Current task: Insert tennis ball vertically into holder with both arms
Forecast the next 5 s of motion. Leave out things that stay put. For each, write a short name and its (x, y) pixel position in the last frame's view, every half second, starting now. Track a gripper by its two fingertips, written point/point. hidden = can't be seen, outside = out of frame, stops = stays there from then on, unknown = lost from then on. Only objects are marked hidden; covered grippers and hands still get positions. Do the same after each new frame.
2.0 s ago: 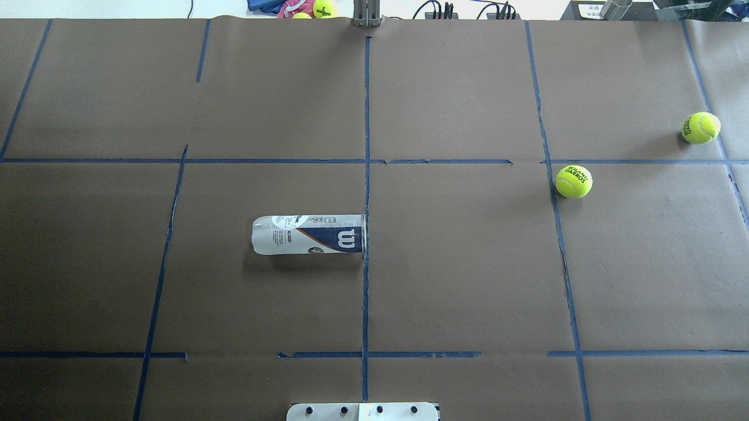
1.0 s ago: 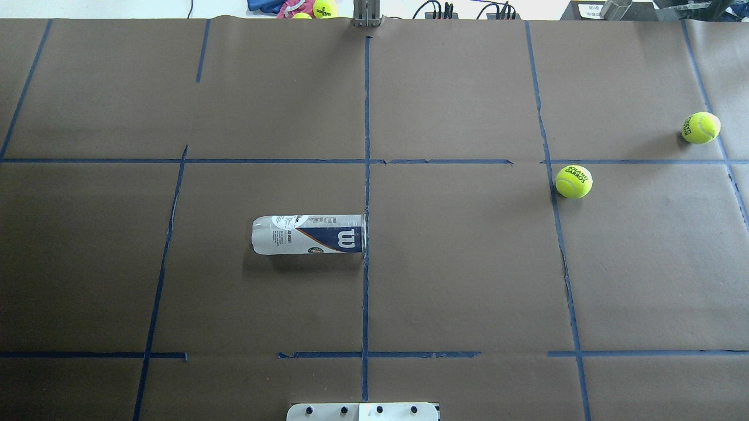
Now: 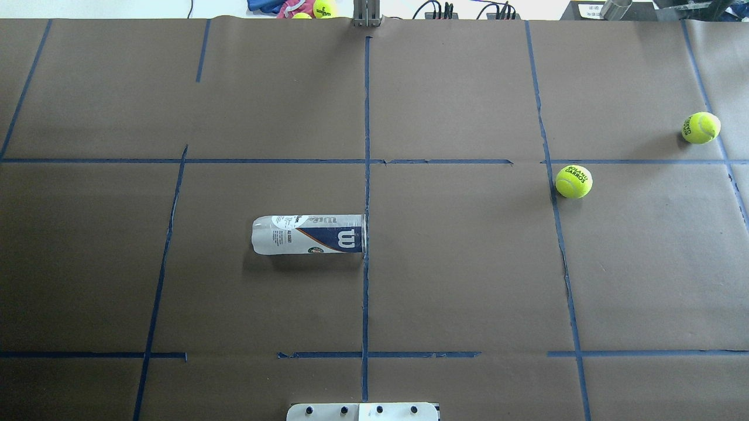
robot's left gripper: outside outside outside/(7, 185) (101, 155)/(126, 192) (191, 174)/(209, 218) (250, 187)/(264, 234) (292, 192)/(300, 240) (323, 199)/(327, 247) (341, 205)/(340, 252) (346, 209)/(347, 255) (352, 210)/(354, 254)

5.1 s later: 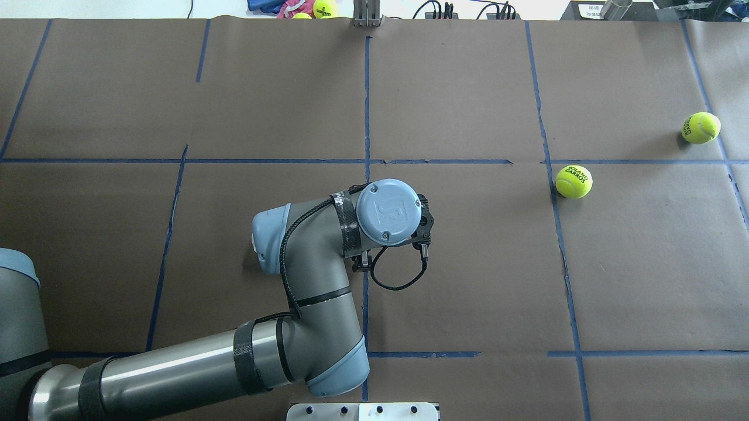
Wilson tennis ball can: (309, 234) (309, 234) (309, 234) (324, 225) (348, 212) (372, 198) (390, 188) (402, 181) (389, 185) (376, 189) (369, 191)
robot's left gripper: (353, 209)/(355, 253) (349, 211)/(351, 254) (347, 212)/(349, 254) (347, 214)/(347, 251) (358, 200)/(358, 234) (395, 158)/(407, 194) (414, 139)/(439, 172) (400, 143)/(430, 170) (376, 151)/(405, 175) (369, 153)/(398, 178) (365, 154)/(396, 180)
robot's right gripper: outside outside outside outside outside outside outside outside (685, 119)/(725, 105) (620, 139)/(661, 128) (597, 163)/(637, 152)

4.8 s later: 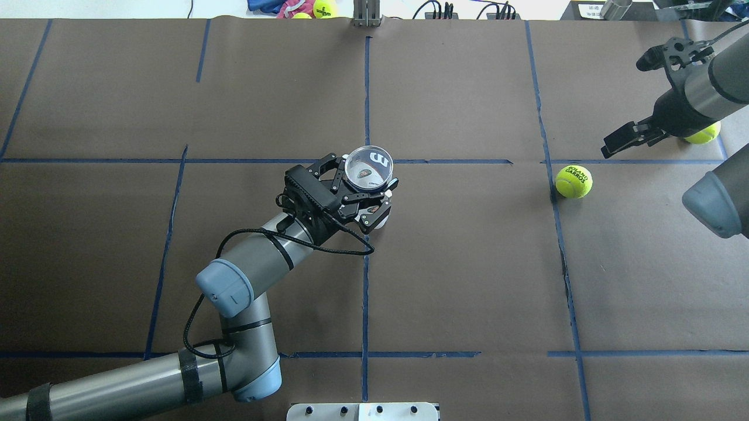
yellow tennis ball: (573, 181) (573, 181) (573, 181) (573, 181) (568, 177) (535, 163) (471, 161) (406, 159) (371, 167) hidden hidden
robot's right gripper: (605, 153)/(645, 142) (588, 175)/(627, 162) (567, 184)/(604, 170) (559, 194)/(596, 179) (555, 190)/(581, 178) (511, 164)/(539, 156) (413, 144)/(446, 145) (360, 153)/(395, 155) (348, 161)/(390, 163) (355, 158)/(406, 161) (480, 134)/(525, 129)

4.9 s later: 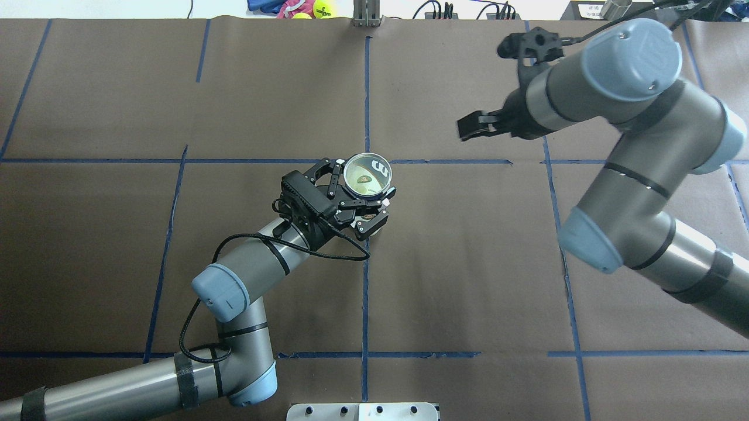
yellow tennis ball: hidden (701, 127) (701, 127) (701, 127) (701, 127) (701, 127) (701, 126) (683, 98) (631, 103) (490, 147) (390, 158)
robot's right gripper: (461, 136)/(506, 133) (599, 125)/(642, 113) (692, 115)/(736, 105) (696, 122)/(737, 113) (684, 132)/(722, 123) (684, 133)/(722, 124) (684, 128)/(714, 121) (665, 99)/(697, 93) (616, 97)/(653, 95) (467, 140)/(505, 149) (369, 147)/(405, 163)

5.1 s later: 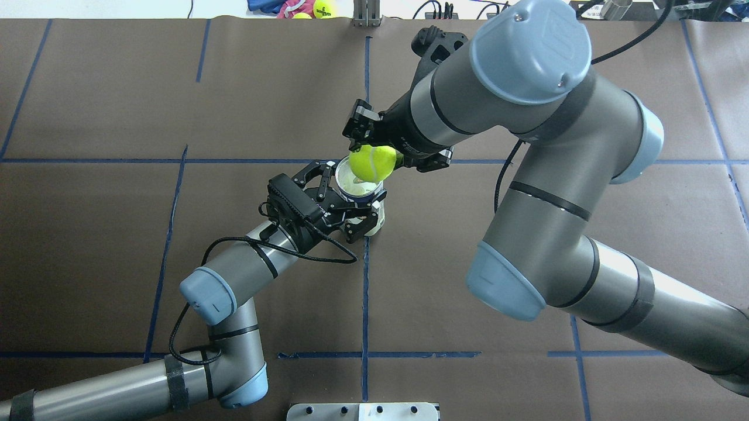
yellow tennis ball: (372, 158) (355, 154) (358, 157) (362, 185) (364, 199) stops
robot's left gripper: (351, 160)/(385, 190) (351, 160)/(385, 190) (351, 161)/(385, 191) (352, 161)/(385, 190) (355, 156)/(390, 187) (362, 141)/(401, 176) (334, 114)/(375, 145) (243, 90)/(284, 110) (184, 65)/(223, 79) (127, 83)/(165, 95) (41, 114)/(82, 127)
robot's right gripper: (357, 145)/(393, 162) (338, 142)/(373, 160) (341, 143)/(378, 163) (336, 138)/(386, 165) (369, 121)/(418, 149) (486, 94)/(533, 119) (555, 99)/(601, 113) (587, 94)/(633, 103) (617, 92)/(662, 97) (660, 95)/(704, 96) (698, 107)/(743, 107)

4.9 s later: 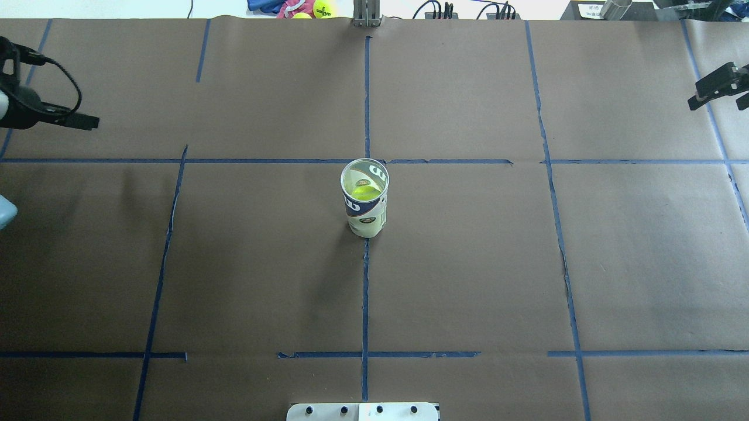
robot's left gripper: (56, 110)/(96, 122) outside outside outside outside outside outside outside outside outside outside
robot's right gripper: (691, 106)/(736, 106) (745, 114)/outside outside outside outside outside outside outside outside outside outside

